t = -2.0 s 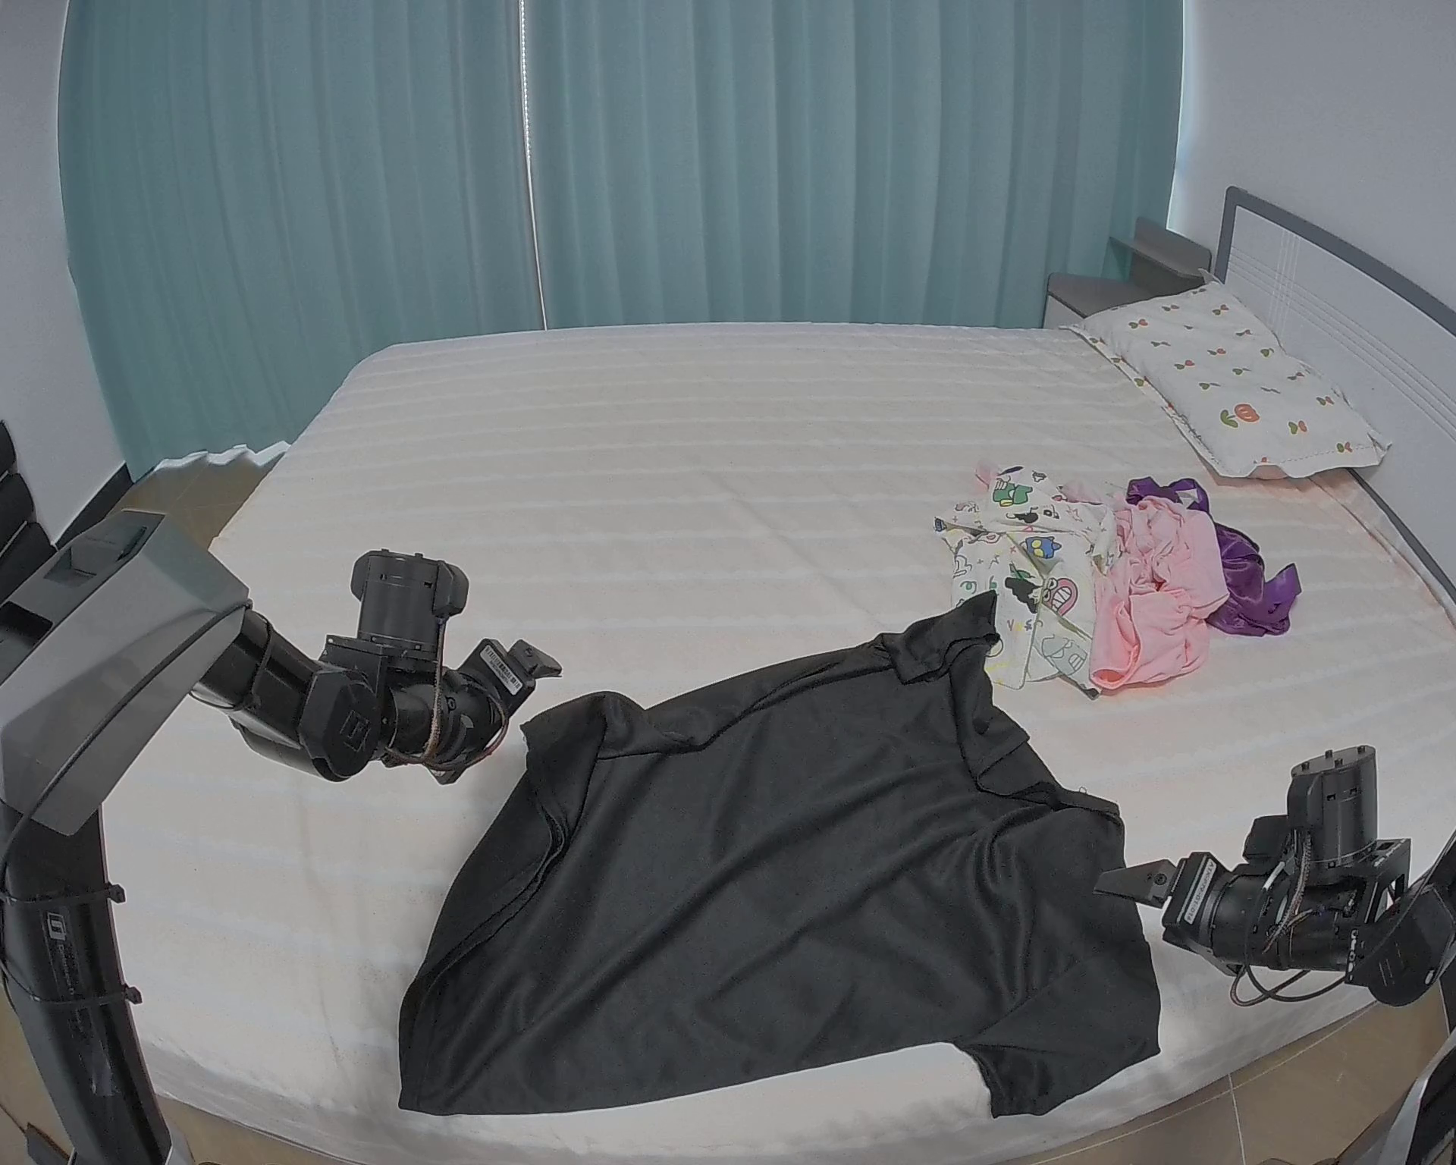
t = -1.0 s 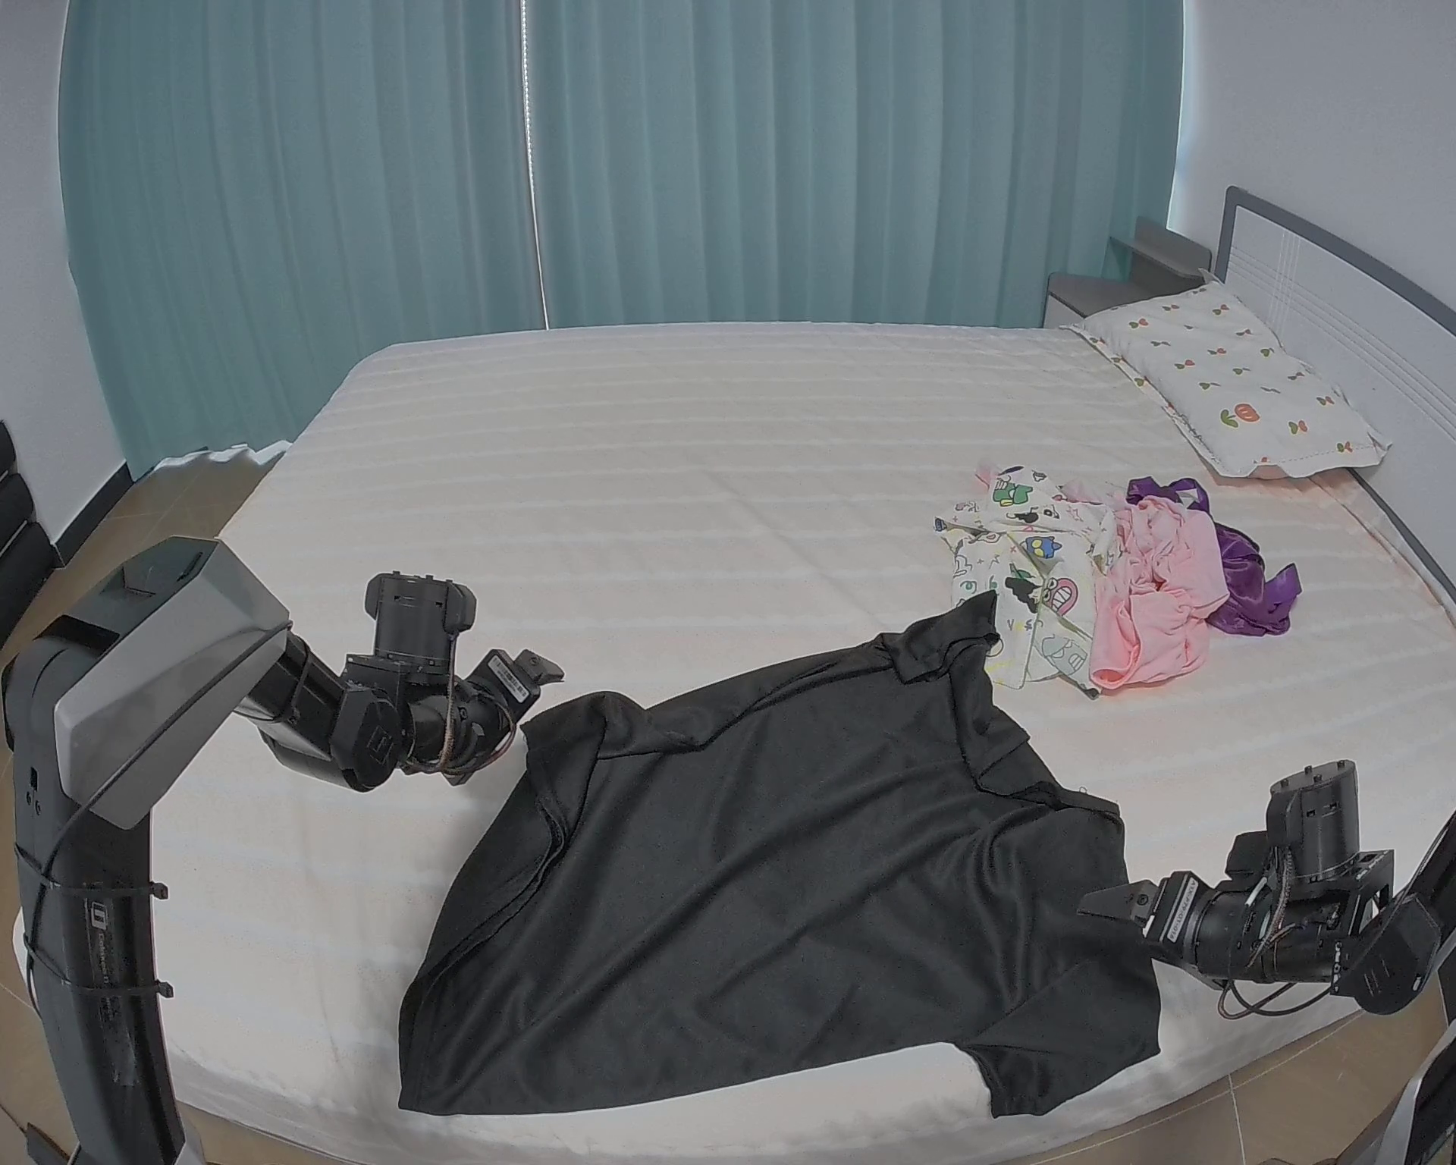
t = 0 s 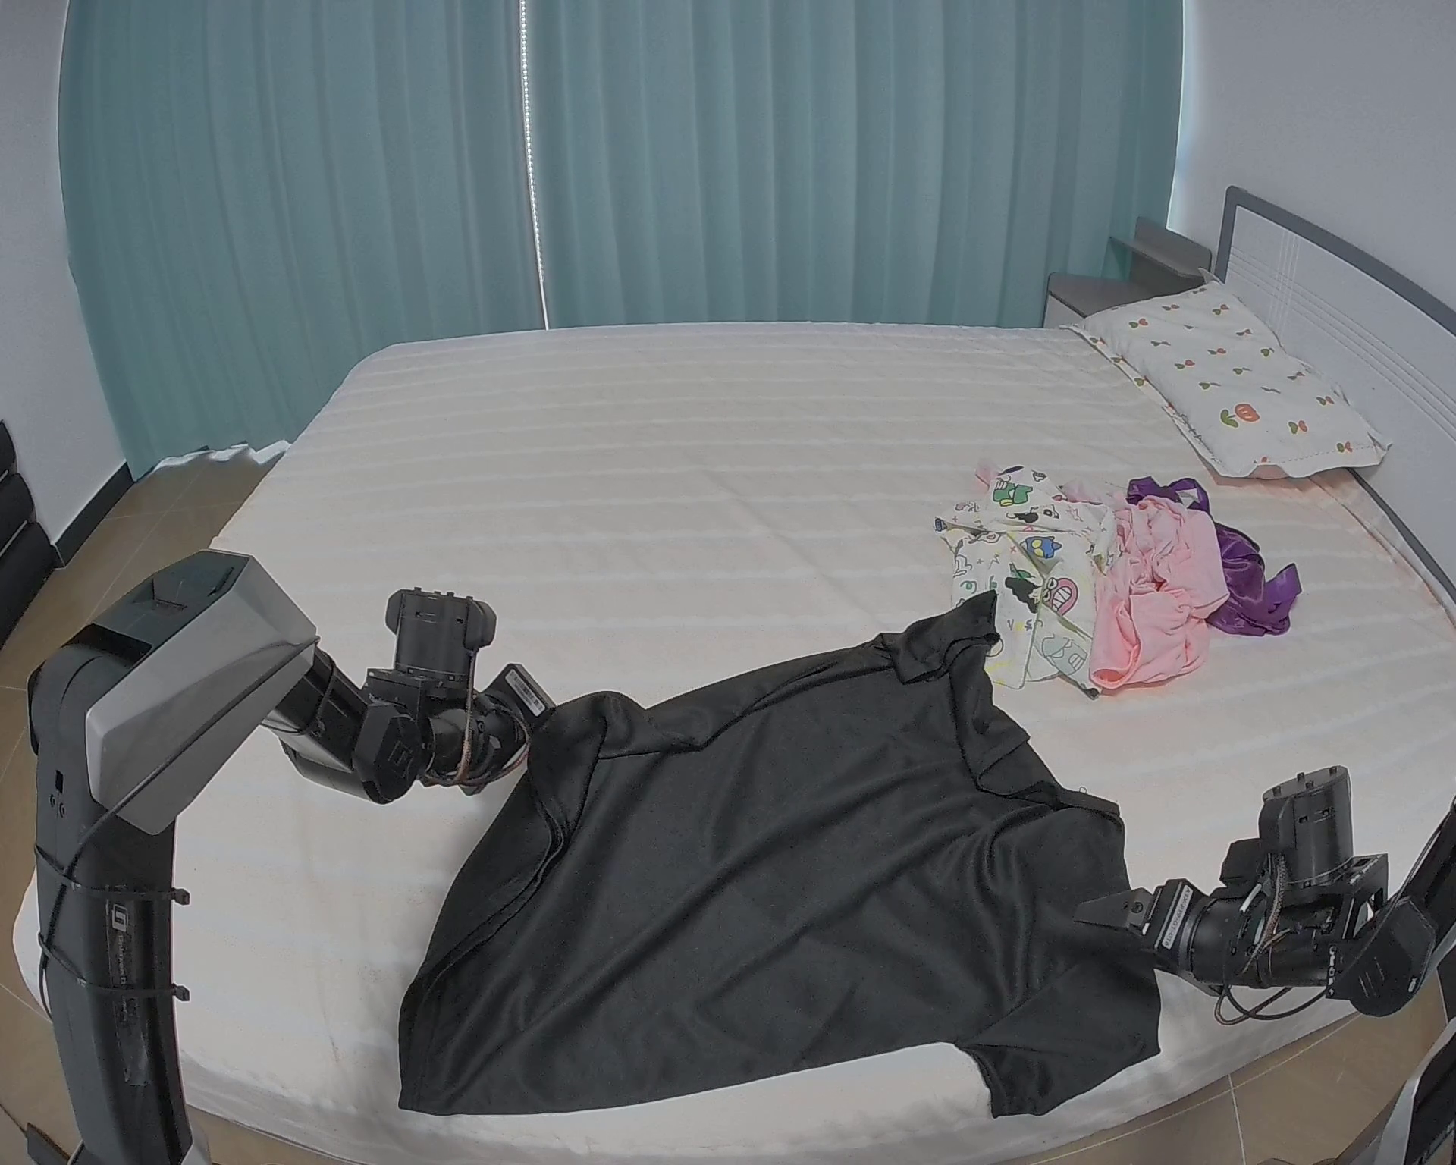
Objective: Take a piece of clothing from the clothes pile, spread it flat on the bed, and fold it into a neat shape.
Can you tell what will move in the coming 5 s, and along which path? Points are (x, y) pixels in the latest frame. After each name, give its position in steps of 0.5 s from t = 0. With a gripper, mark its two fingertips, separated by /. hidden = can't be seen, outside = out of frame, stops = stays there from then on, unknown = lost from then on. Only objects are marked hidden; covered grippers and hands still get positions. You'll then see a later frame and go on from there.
black polo shirt: (796, 883) (796, 883) (796, 883) (791, 880) (769, 867) stops
robot's left gripper: (535, 727)/(539, 723) (506, 722)/(544, 671) (518, 741)/(573, 668) (531, 699)/(534, 695) (474, 638)/(477, 634) (457, 630)/(460, 626) (427, 648)/(459, 598) (399, 691)/(439, 610) (426, 828)/(460, 732) (444, 832)/(471, 735) (442, 823)/(464, 723)
robot's right gripper: (1082, 910)/(1150, 954) (1080, 913)/(1149, 957) (1077, 917)/(1147, 959) (1080, 913)/(1149, 957) (1078, 917)/(1148, 960) (1073, 924)/(1143, 965) (1073, 923)/(1143, 964) (1070, 881)/(1135, 929) (1006, 755)/(1074, 811) (922, 666)/(1007, 711) (971, 697)/(1054, 725)

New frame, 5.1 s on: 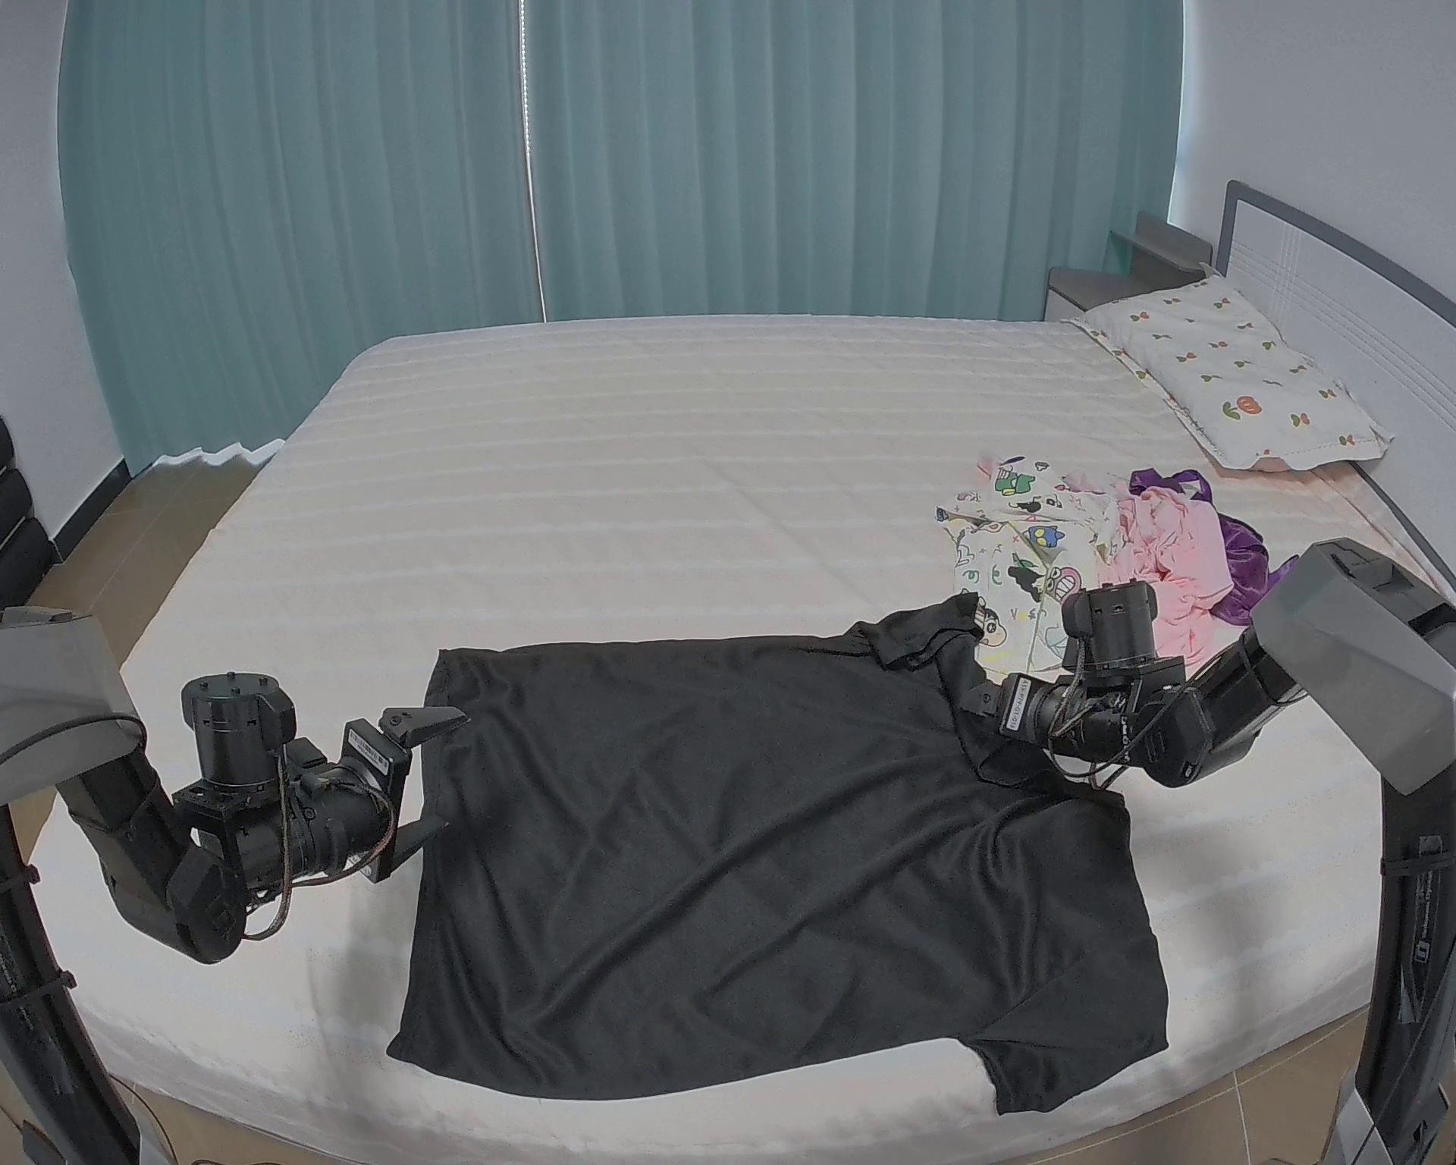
black polo shirt: (762, 858) (762, 858) (785, 853) (785, 853) (785, 853) (795, 849) (805, 846) stops
robot's left gripper: (441, 819)/(463, 719) (440, 814)/(462, 714) (441, 816)/(463, 716) (442, 817)/(464, 717) (442, 815)/(464, 715) (451, 825)/(474, 726) (455, 832)/(480, 734) (441, 864)/(472, 771) (415, 962)/(466, 886) (427, 1030)/(502, 973) (452, 1025)/(460, 1020)
robot's right gripper: (969, 697)/(1051, 724) (1025, 700)/(1029, 702) (1061, 687)/(1073, 694) (1040, 624)/(1105, 676) (1015, 689)/(1095, 716) (1082, 667)/(1148, 711) (1121, 638)/(1177, 693) (1118, 595)/(1170, 661) (1097, 626)/(1156, 692) (1108, 633)/(1167, 701) (1102, 636)/(1161, 704)

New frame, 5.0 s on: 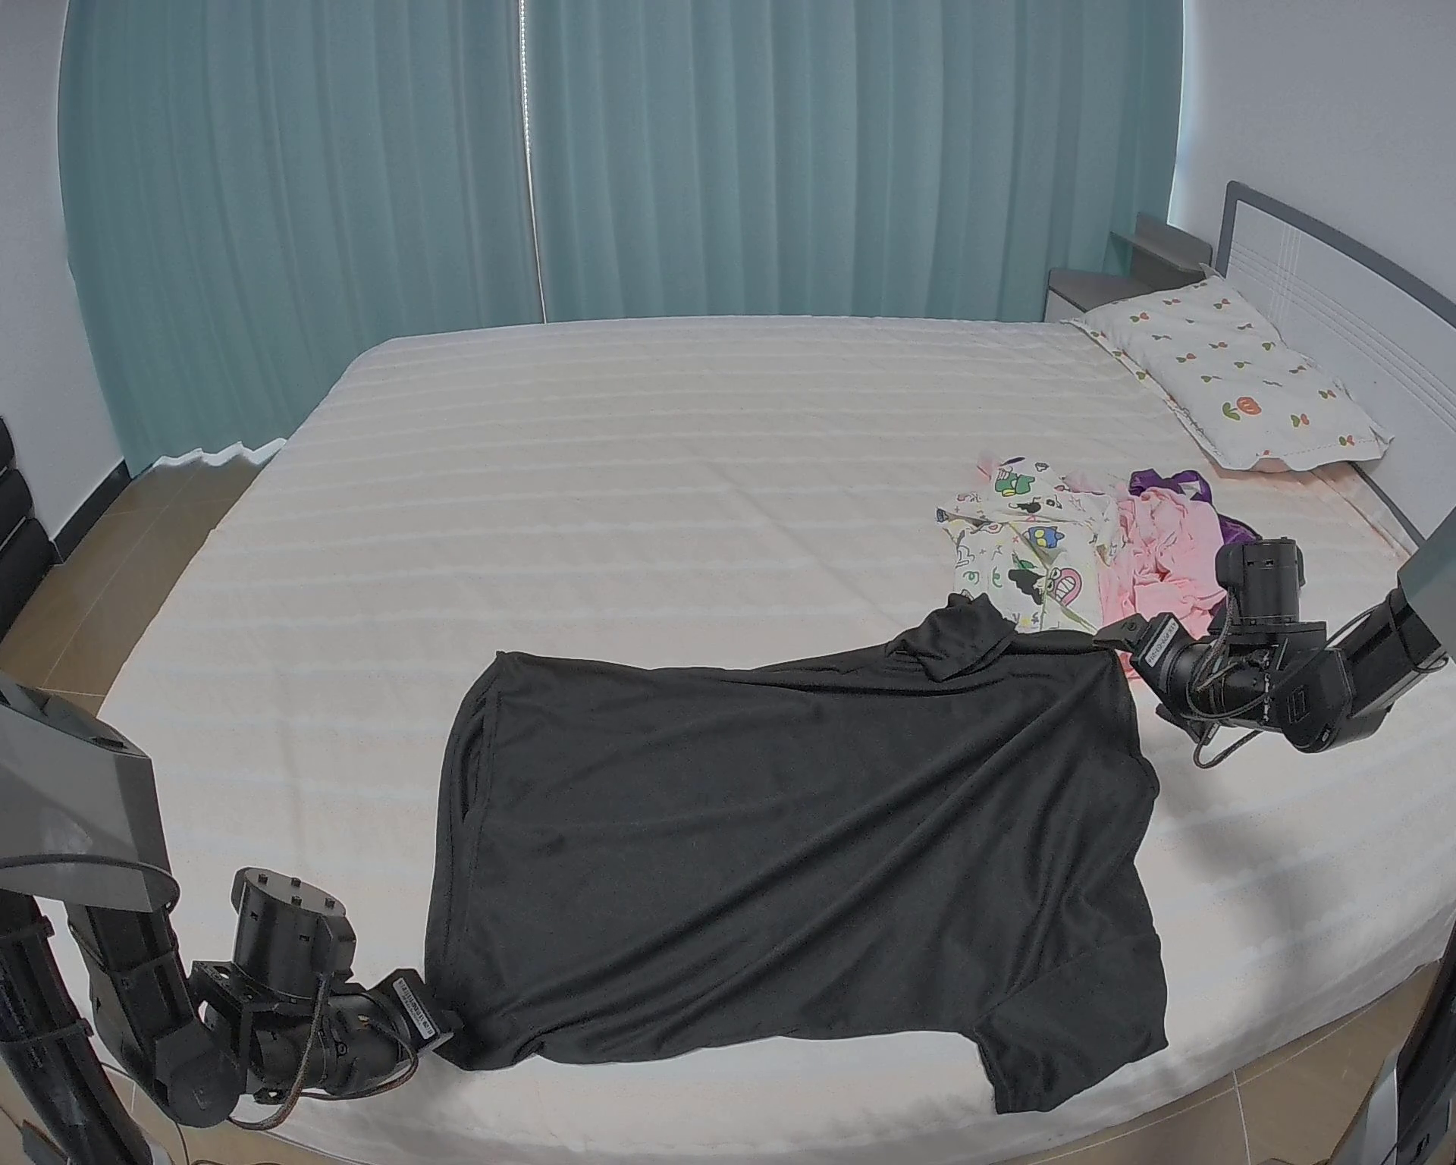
black polo shirt: (814, 842) (798, 850) (787, 856) (787, 856) (787, 855) (787, 853) (789, 849) (789, 849) (789, 839) (784, 794) (783, 766)
robot's left gripper: (452, 1025)/(460, 1020) (398, 1053)/(403, 1050) (381, 1069)/(385, 1067) (398, 1034)/(403, 1029) (355, 1047)/(421, 983) (342, 1023)/(394, 946) (340, 1017)/(389, 937) (342, 1019)/(391, 940) (350, 1030)/(398, 948) (373, 1067)/(428, 990) (420, 1020)/(489, 947)
robot's right gripper: (1102, 636)/(1161, 704) (1056, 602)/(1117, 671) (976, 576)/(1037, 650) (924, 589)/(988, 658) (908, 614)/(972, 679) (892, 510)/(943, 577) (901, 494)/(951, 558) (932, 484)/(985, 553) (1012, 604)/(1075, 679) (1110, 829)/(1171, 898) (1124, 865)/(1180, 932)

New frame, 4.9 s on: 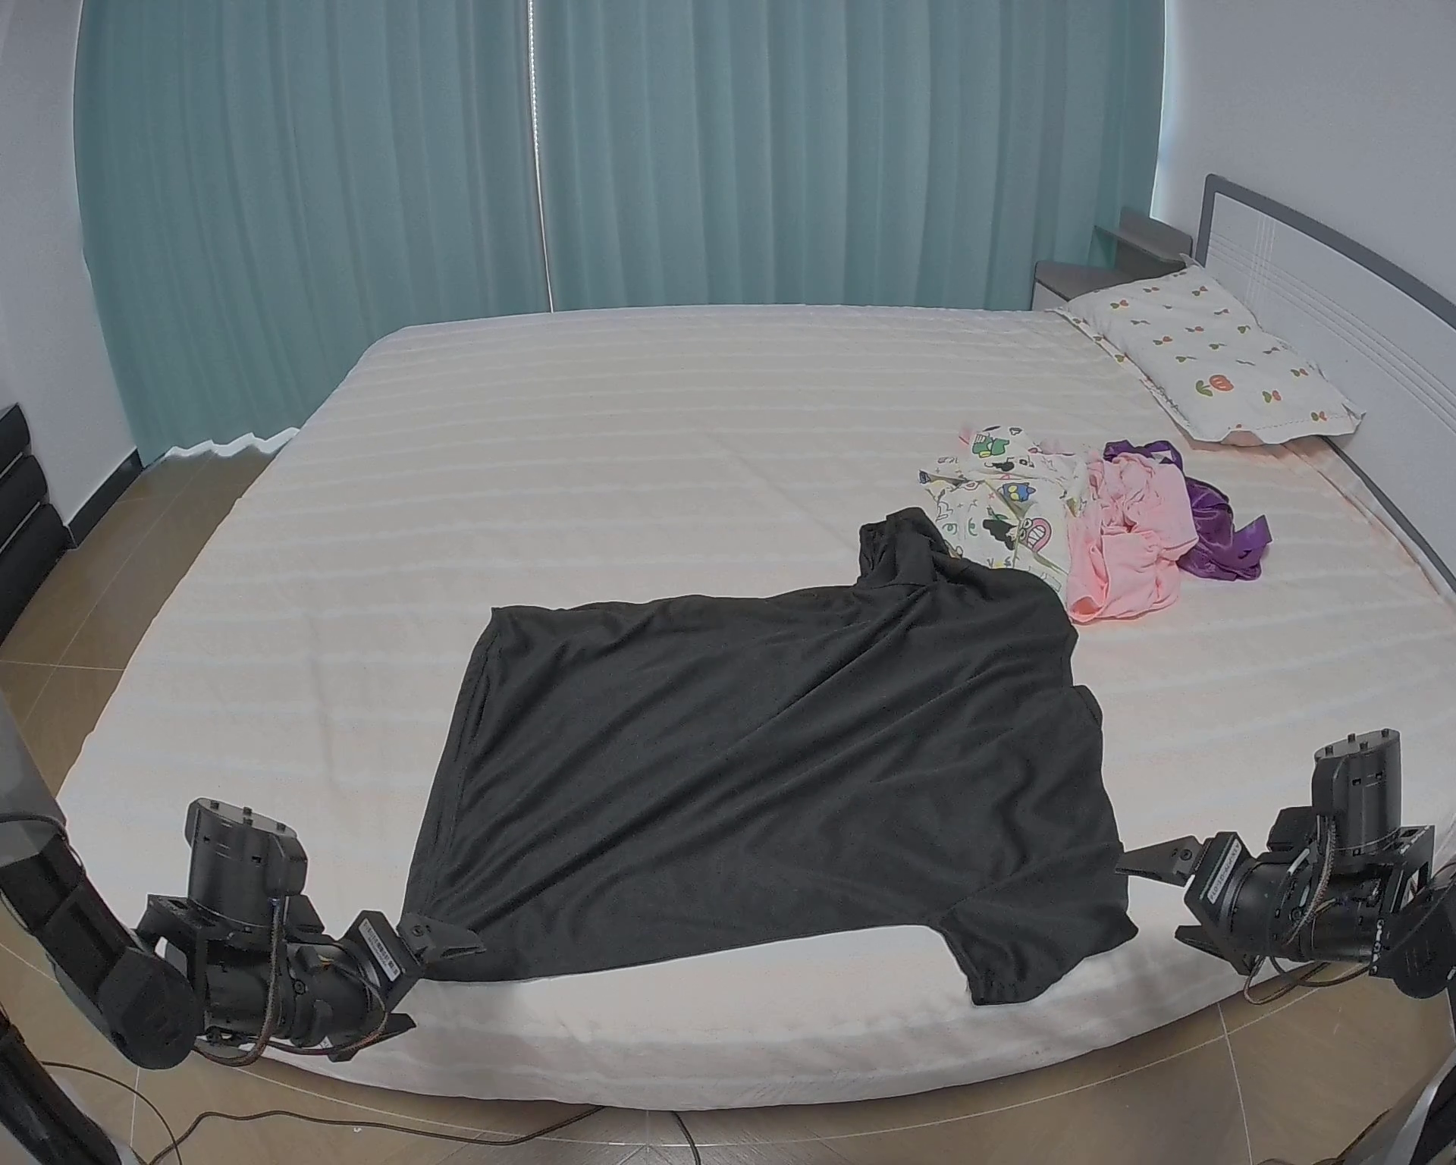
black polo shirt: (783, 767) (783, 764) (783, 764) (785, 760) (792, 749) (789, 749) (789, 737) stops
robot's left gripper: (412, 1020)/(479, 945) (435, 993)/(500, 918) (429, 964)/(477, 900) (427, 901)/(430, 895) (407, 837)/(410, 831) (392, 831)/(394, 824) (394, 835)/(396, 829) (403, 851)/(406, 844) stops
robot's right gripper: (1125, 859)/(1181, 926) (1110, 863)/(1165, 928) (1101, 873)/(1153, 943) (1091, 849)/(1142, 921) (1076, 821)/(1137, 883) (1090, 836)/(1098, 844) (1085, 768)/(1088, 772) (1056, 720)/(1068, 735) (1069, 737)/(1118, 804) (1045, 821)/(1103, 875) (1031, 849)/(1059, 873)

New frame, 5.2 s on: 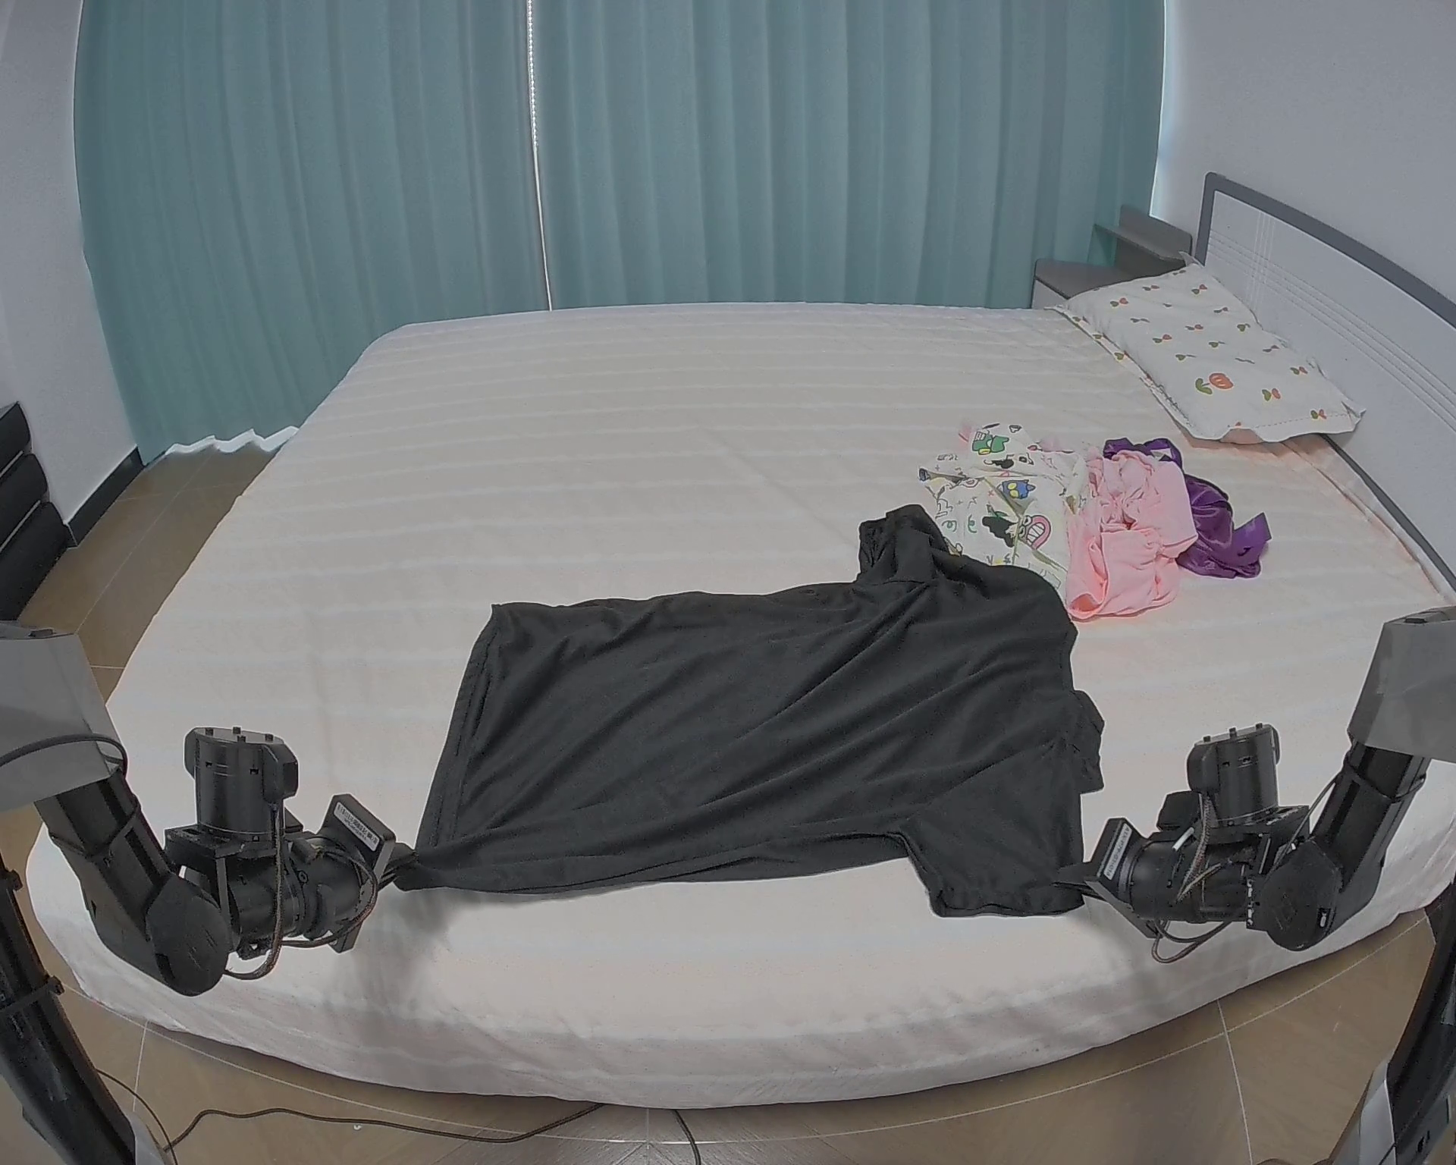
black polo shirt: (787, 730) (793, 760) (798, 793) (803, 814) (804, 802) (799, 763) (795, 754) stops
robot's left gripper: (411, 859)/(414, 853) (427, 931)/(431, 925) (428, 1006)/(433, 1001) (430, 1071)/(435, 1067) (422, 994)/(427, 989) (410, 850)/(414, 843) (384, 900)/(389, 895) (401, 898)/(407, 892) (410, 837)/(415, 831) (436, 810)/(440, 804) (445, 802)/(449, 795)
robot's right gripper: (1061, 872)/(1064, 875) (1132, 930)/(1135, 933) (1181, 957)/(1185, 960) (1209, 974)/(1212, 976) (1226, 906)/(1228, 908) (1231, 757)/(1234, 761) (1219, 739)/(1222, 743) (1219, 769)/(1222, 772) (1191, 719)/(1194, 722) (1152, 713)/(1155, 716) (1114, 709)/(1117, 712)

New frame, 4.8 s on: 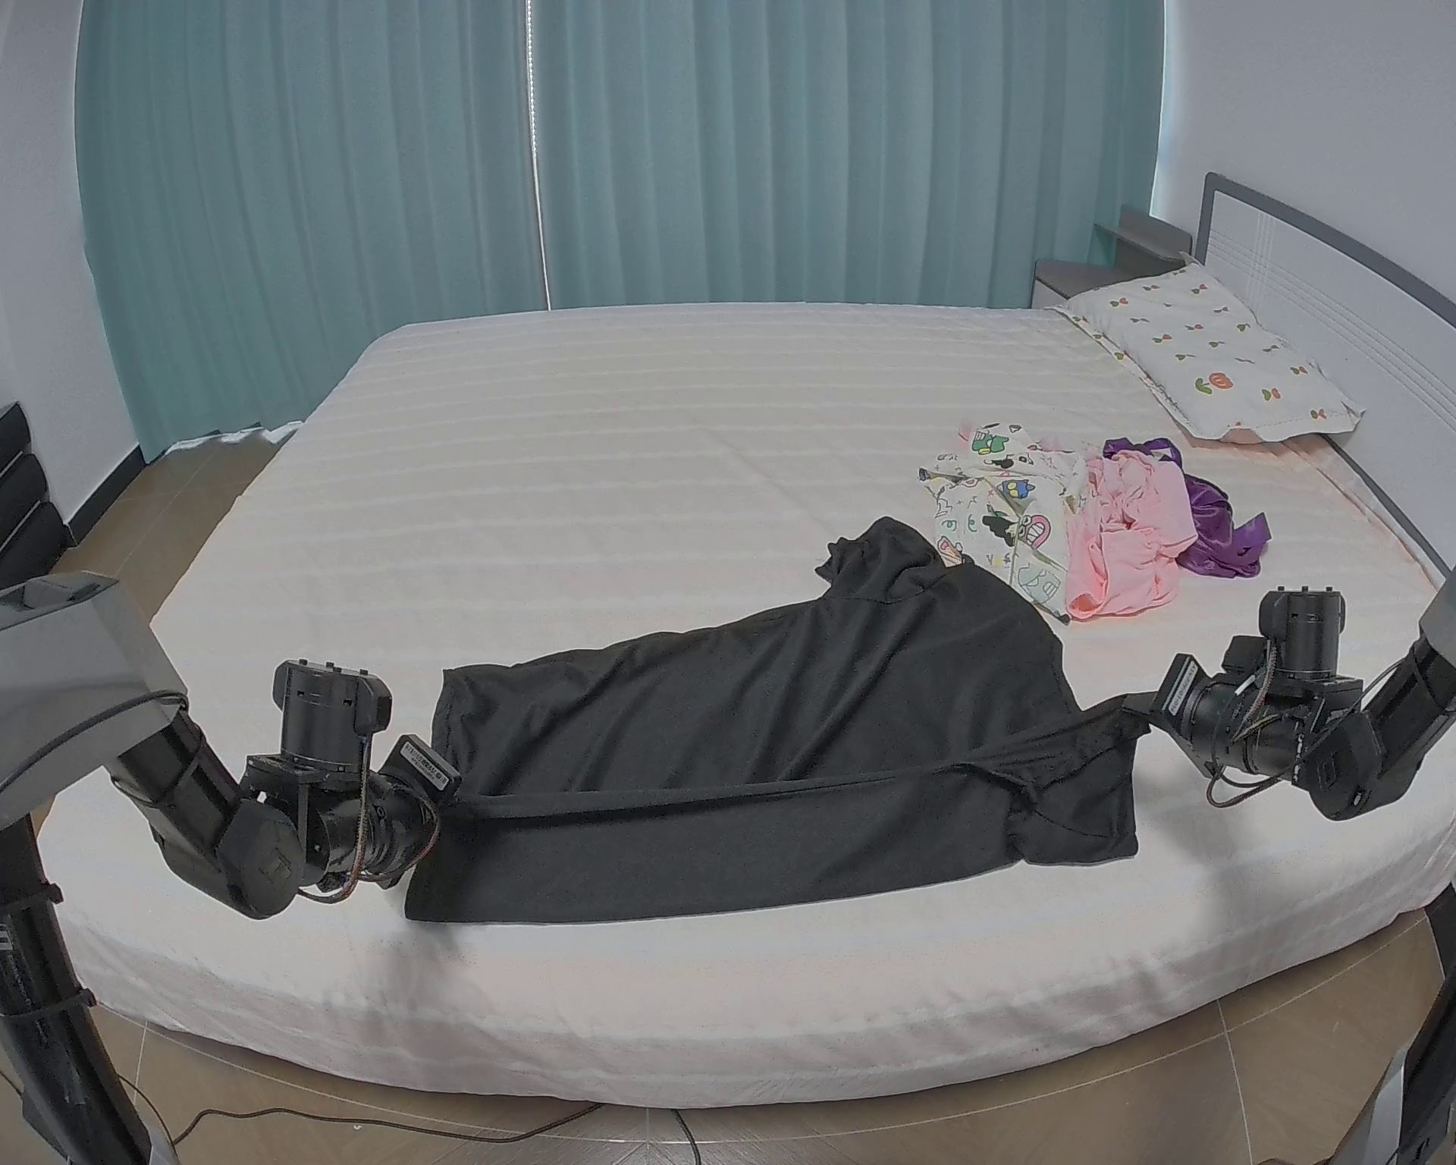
robot's left gripper: (446, 801)/(450, 795) (449, 794)/(452, 788) (422, 819)/(462, 727) (429, 835)/(457, 733) (438, 846)/(456, 739) (443, 854)/(462, 748) stops
robot's right gripper: (1131, 699)/(1134, 702) (1103, 716)/(1106, 719) (1084, 675)/(1125, 751) (1067, 669)/(1096, 761) (1025, 677)/(1053, 769) (1022, 682)/(1052, 774) (1023, 687)/(1054, 780) (1024, 714)/(1038, 758) (1038, 745)/(1040, 750) (1049, 744)/(1052, 749) (1054, 779)/(1063, 795)

